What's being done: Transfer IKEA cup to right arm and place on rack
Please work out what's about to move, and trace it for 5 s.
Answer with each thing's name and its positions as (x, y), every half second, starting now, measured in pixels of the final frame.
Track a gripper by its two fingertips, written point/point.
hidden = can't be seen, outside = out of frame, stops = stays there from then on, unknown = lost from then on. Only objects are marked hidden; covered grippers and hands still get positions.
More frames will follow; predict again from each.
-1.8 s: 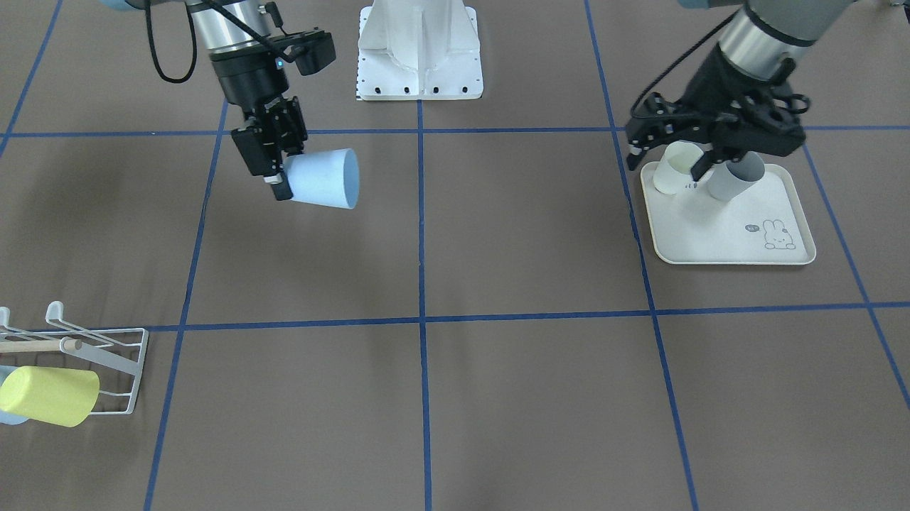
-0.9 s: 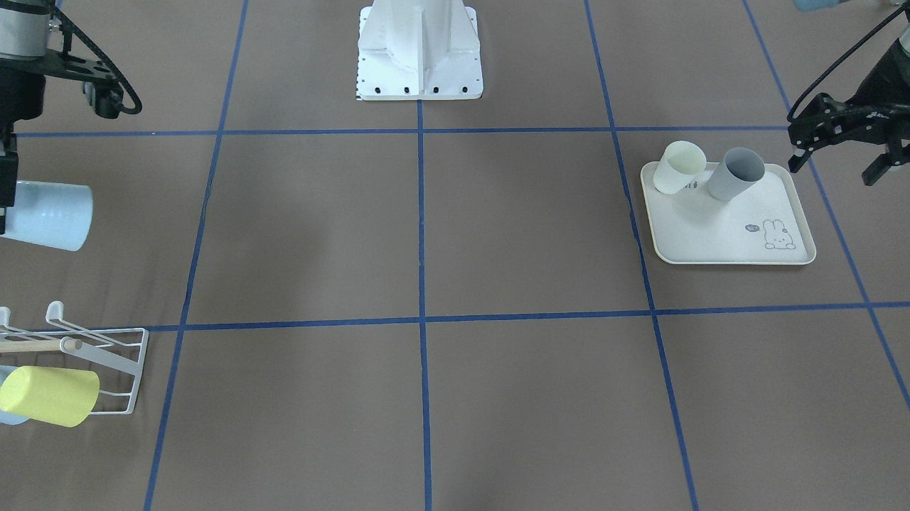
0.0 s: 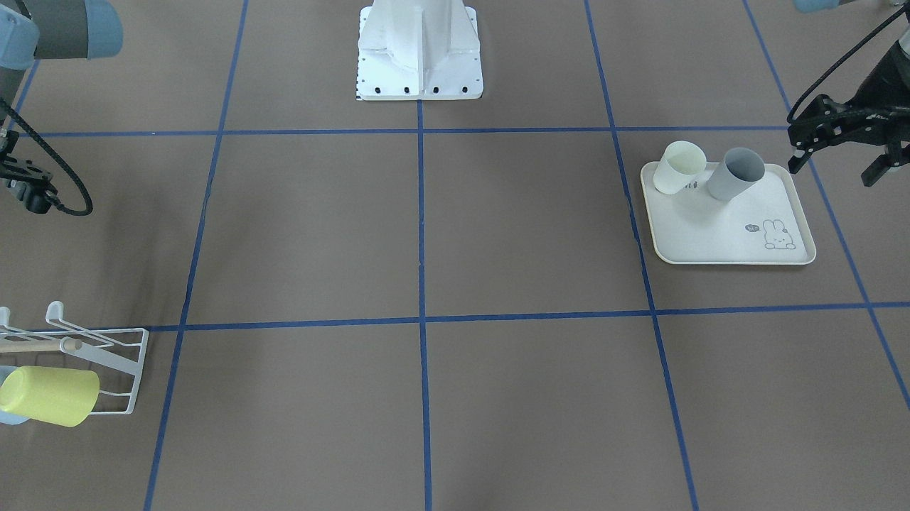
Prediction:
light blue cup: hidden hidden hidden hidden hidden (0, 309) (7, 314) (15, 319) (22, 324) stops
robot's right gripper: outside outside outside outside outside outside outside outside outside outside outside/(5, 311)

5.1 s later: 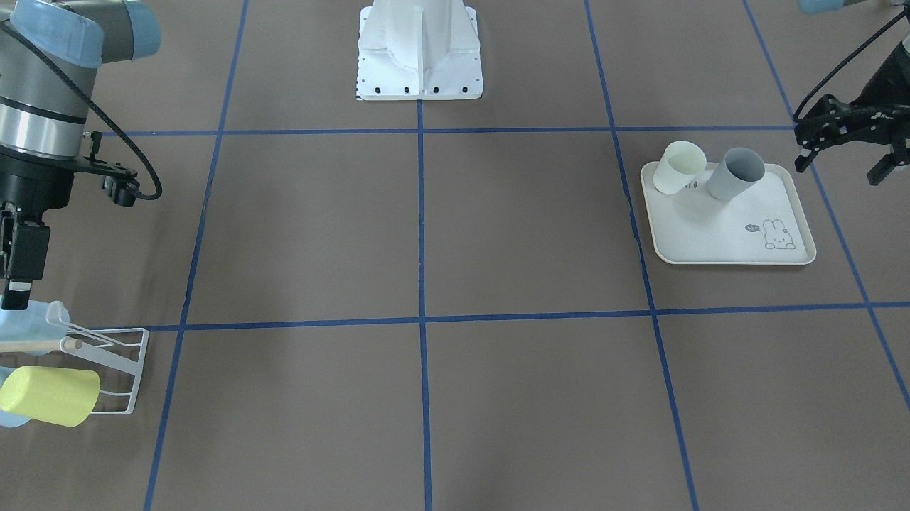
robot's left gripper: (868, 181)/(801, 169) (873, 172)/(810, 160) (862, 165)/(806, 157) (812, 187)/(765, 180) (795, 183)/(751, 175) (781, 179)/(757, 174) (769, 177)/(754, 174) (758, 175)/(755, 175) (764, 174)/(763, 173) (805, 171)/(804, 171) (767, 156)/(766, 155)
robot's right gripper: (9, 279)/(17, 308) (126, 248)/(94, 280) (235, 213)/(184, 250) (267, 202)/(218, 239) (271, 200)/(223, 238) (273, 201)/(226, 238) (273, 202)/(226, 240) (274, 202)/(227, 239) (289, 199)/(246, 237) (337, 208)/(303, 251) (378, 184)/(352, 229)

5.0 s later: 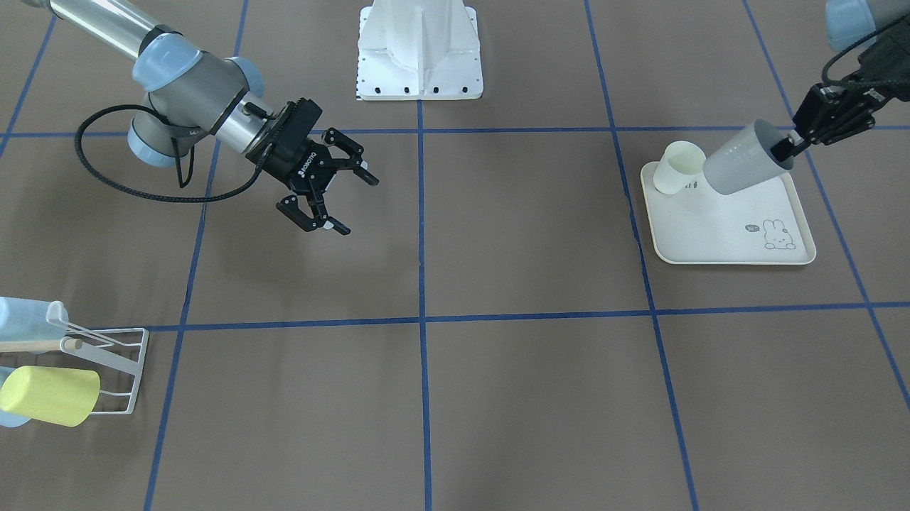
grey cup: (746, 158) (646, 141) (545, 124) (459, 111) (447, 122) (435, 134) (434, 137) (434, 138) (420, 146) (381, 165) (341, 185)
robot's left gripper: (774, 158)/(774, 158) (643, 129)/(643, 128) (538, 116)/(537, 116) (487, 118)/(486, 118) (465, 133)/(464, 132) (461, 141)/(460, 141) (460, 141)/(459, 140) (460, 139)/(458, 138) (488, 150)/(454, 137) (536, 175)/(491, 163) (646, 185)/(591, 175)
robot's right gripper: (375, 186)/(349, 231) (423, 157)/(400, 203) (433, 139)/(414, 185) (434, 131)/(417, 178) (436, 128)/(420, 174) (437, 127)/(421, 173) (438, 134)/(423, 173) (439, 137)/(426, 171) (435, 145)/(421, 178) (409, 179)/(391, 209) (346, 185)/(329, 210)

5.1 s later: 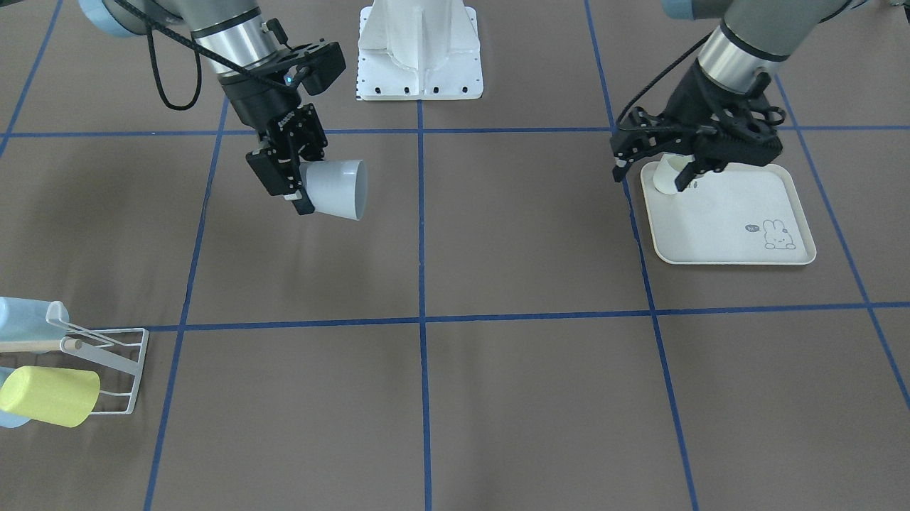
grey cup: (333, 189) (222, 213) (112, 238) (50, 263) (46, 289) (40, 303) (33, 313) (36, 315) (43, 315) (55, 318) (66, 320)
robot's left gripper: (676, 187)/(619, 178) (824, 195)/(757, 185) (863, 194)/(793, 183) stops
robot's right gripper: (324, 187)/(308, 212) (197, 215)/(191, 241) (47, 238)/(63, 267) outside/(13, 279) outside/(18, 315) outside outside/(1, 332) outside/(11, 341) (5, 311)/(22, 338) (12, 304)/(34, 336) (32, 293)/(56, 326)

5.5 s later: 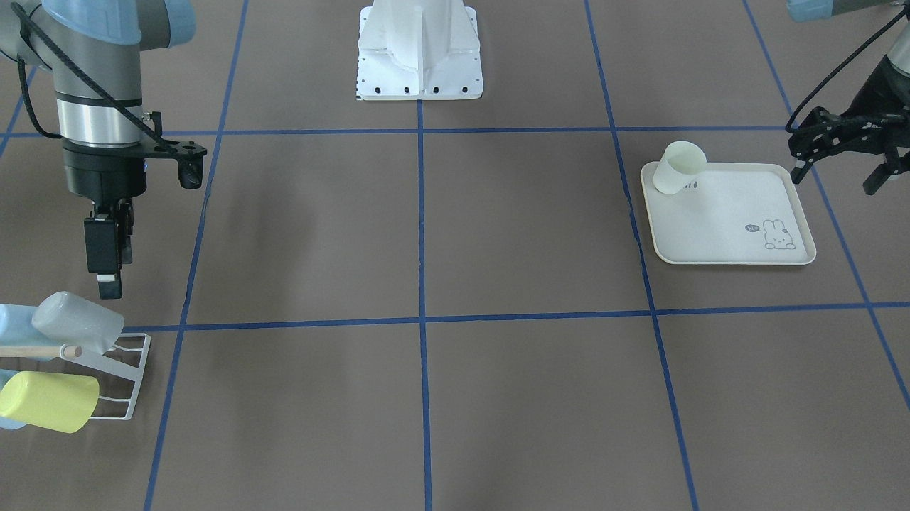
cream white cup: (678, 166) (678, 166) (678, 166) (678, 166) (678, 166) (681, 167) (686, 168) (672, 166) (635, 158) (539, 136) (470, 125)
robot's left gripper: (864, 191)/(796, 181) (825, 180)/(769, 171) (759, 180)/(711, 172) (743, 174)/(697, 167) (731, 170)/(690, 164) (711, 169)/(692, 166) (704, 168)/(704, 168) (721, 167)/(721, 167) (662, 157)/(662, 157) (553, 129)/(553, 129) (477, 125)/(477, 124)
robot's right gripper: (123, 265)/(113, 297) (240, 232)/(203, 263) (320, 202)/(273, 232) (329, 196)/(283, 227) (332, 194)/(287, 225) (333, 193)/(288, 223) (340, 192)/(298, 222) (392, 179)/(357, 215) (407, 156)/(380, 197) (409, 149)/(388, 190) (416, 138)/(397, 180)

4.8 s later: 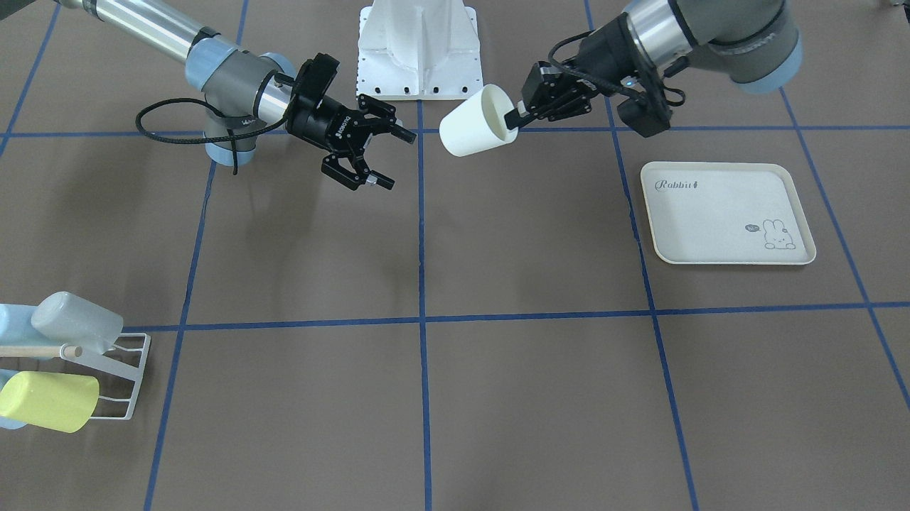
cream white cup: (478, 122) (456, 129) (434, 136) (415, 142) (413, 143) (411, 145) (355, 171) (304, 194) hidden hidden hidden
robot's left gripper: (496, 124)/(495, 124) (455, 133)/(455, 133) (446, 141)/(445, 140) (442, 143)/(441, 142) (442, 142)/(441, 142) (473, 150)/(443, 140) (541, 160)/(498, 147) (650, 160)/(595, 149) (807, 179)/(741, 168) (906, 194)/(834, 182) outside/(857, 191)
robot's right gripper: (415, 140)/(395, 182) (418, 136)/(398, 178) (419, 135)/(400, 177) (420, 136)/(401, 177) (422, 142)/(408, 172) (418, 150)/(403, 180) (372, 184)/(355, 212) (276, 197)/(261, 221) (96, 210)/(98, 232) outside outside

